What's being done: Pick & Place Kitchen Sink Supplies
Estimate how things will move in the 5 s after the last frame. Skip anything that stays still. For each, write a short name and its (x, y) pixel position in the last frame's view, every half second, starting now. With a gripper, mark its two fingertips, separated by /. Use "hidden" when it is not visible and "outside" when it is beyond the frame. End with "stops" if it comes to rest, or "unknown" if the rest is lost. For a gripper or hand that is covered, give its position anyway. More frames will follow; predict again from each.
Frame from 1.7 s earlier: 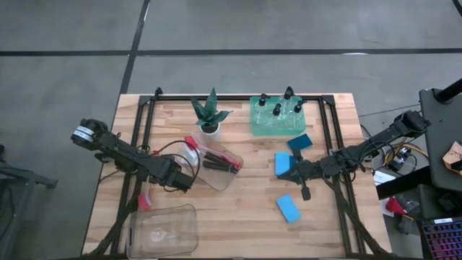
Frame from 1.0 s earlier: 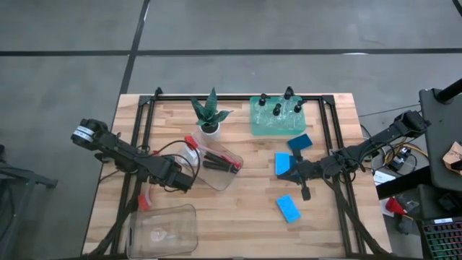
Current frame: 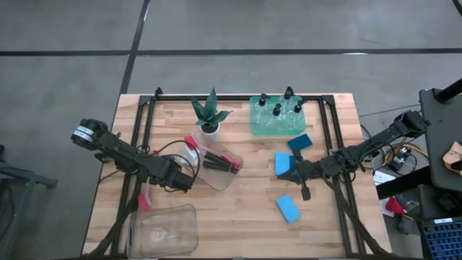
red dish brush with round head: (149, 182) (149, 182) (149, 182) (149, 182) (149, 182) (149, 182) (152, 182) (158, 178) (168, 164) (188, 147) (209, 147)
robot's left gripper: (165, 183)/(174, 185) (165, 183)/(174, 185) (165, 184)/(175, 185) (167, 181)/(177, 182) (156, 178)/(165, 179) (154, 179)/(163, 180) (158, 183)/(164, 183) (159, 183)/(161, 183) (158, 173)/(160, 173) (186, 146)/(187, 147) (211, 147)/(211, 149)

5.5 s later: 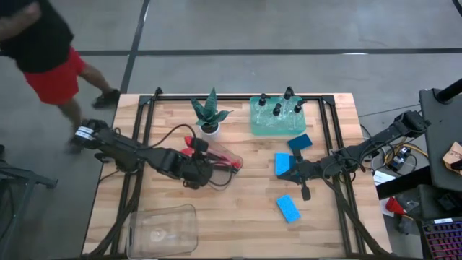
red dish brush with round head: (209, 159) (206, 159) (206, 159) (205, 159) (205, 165) stops
robot's left gripper: (211, 159)/(211, 161) (204, 159)/(203, 161) (207, 159)/(207, 163) (208, 148)/(209, 158) (212, 146)/(213, 156) (213, 146)/(217, 156) (204, 152)/(205, 153) (189, 151)/(189, 151) (180, 158)/(180, 158) (176, 163)/(176, 163) (176, 164)/(176, 164)

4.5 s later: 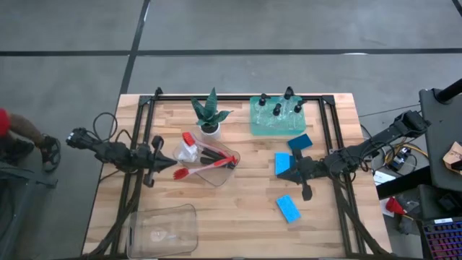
light blue sponge: (288, 208) (288, 208) (288, 208) (288, 208) (287, 208) (282, 206) (271, 200) (261, 187) (258, 185) (255, 182) (228, 193)
robot's left gripper: (176, 163)/(176, 163) (176, 164)/(176, 164) (176, 163)/(176, 163) (174, 154)/(169, 160) (184, 155)/(179, 163) (200, 162)/(197, 171) (225, 169)/(224, 177) (238, 170)/(241, 178) (244, 171)/(247, 180) (245, 173)/(248, 180) (240, 188)/(240, 188)
robot's right gripper: (277, 177)/(277, 176) (277, 177)/(277, 177) (283, 201)/(282, 198) (291, 207)/(294, 200) (289, 206)/(291, 201) (284, 200)/(284, 200) (273, 192)/(273, 192) (265, 180)/(265, 180) (263, 176)/(263, 176) (260, 175)/(260, 175) (260, 182)/(260, 181)

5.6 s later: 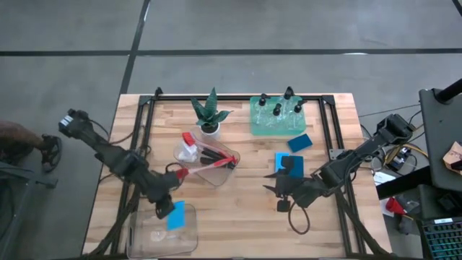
light blue sponge: (175, 215) (171, 227) stops
light blue sponge: (282, 164) (282, 164) (282, 164) (283, 164) (284, 162) (278, 170) (270, 182) (260, 196) (252, 199) (230, 209) (207, 219)
robot's left gripper: (173, 210)/(173, 210) (168, 223)/(169, 225) (166, 221)/(171, 228) (191, 202)/(191, 211) (193, 199)/(193, 208) (196, 194)/(196, 203) (211, 190)/(210, 203) (237, 194)/(237, 207) (251, 189)/(252, 202) (253, 194)/(254, 198) (232, 209)/(232, 210)
robot's right gripper: (263, 185)/(264, 177) (263, 177)/(265, 170) (267, 167)/(268, 160) (275, 176)/(276, 169) (281, 174)/(281, 169) (278, 171)/(278, 171) (269, 192)/(269, 192) (264, 205)/(264, 205) (262, 205)/(262, 205) (261, 205)/(261, 205) (267, 212)/(264, 206)

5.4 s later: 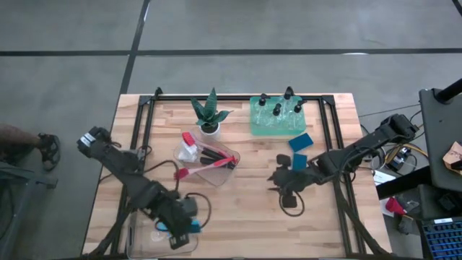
light blue sponge: (188, 227) (171, 234) (163, 236) (167, 242) stops
dark blue scouring sponge: (299, 165) (299, 165) (299, 165) (299, 165) (298, 165) (287, 176) (266, 196) (255, 203) (252, 206) (243, 216) (193, 235)
robot's left gripper: (186, 230)/(186, 230) (170, 229)/(171, 230) (164, 226)/(169, 234) (165, 227)/(171, 237) (172, 230)/(177, 241) (205, 217)/(206, 231) (228, 193)/(229, 209) (244, 192)/(244, 207) (249, 194)/(249, 205) (239, 219)/(239, 221) (183, 239)/(183, 240)
robot's right gripper: (268, 190)/(268, 182) (278, 173)/(279, 167) (288, 173)/(291, 163) (295, 176)/(298, 167) (297, 175)/(299, 169) (286, 181)/(286, 181) (274, 203)/(274, 203) (267, 206)/(267, 206) (265, 207)/(265, 207) (269, 211)/(266, 206) (268, 195)/(266, 186)

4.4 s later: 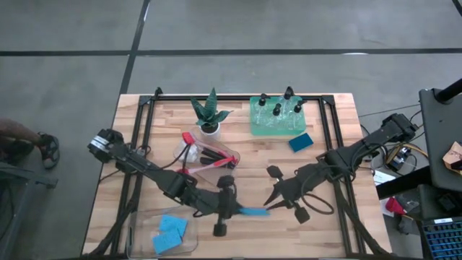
dark blue scouring sponge: (253, 212) (203, 231) (166, 233) (156, 232) (154, 232) hidden hidden hidden (154, 231) stops
dark blue scouring sponge: (300, 142) (300, 142) (300, 142) (300, 142) (300, 142) (300, 142) (296, 146) (282, 167) (262, 196) (252, 210) (248, 215)
robot's left gripper: (246, 211)/(246, 213) (195, 238)/(195, 239) (160, 235)/(161, 236) (159, 236)/(165, 243) (162, 239)/(168, 247) (164, 241)/(169, 249) (171, 244)/(175, 252) (194, 221)/(195, 233) (220, 206)/(220, 220) (234, 196)/(236, 210) (244, 202)/(244, 215)
robot's right gripper: (267, 209)/(265, 206) (268, 200)/(265, 191) (275, 169)/(276, 162) (282, 152)/(288, 144) (290, 150)/(296, 144) (294, 149)/(299, 144) (295, 152)/(295, 152) (279, 178)/(279, 177) (269, 204)/(269, 204) (267, 216)/(267, 216) (259, 216)/(259, 216)

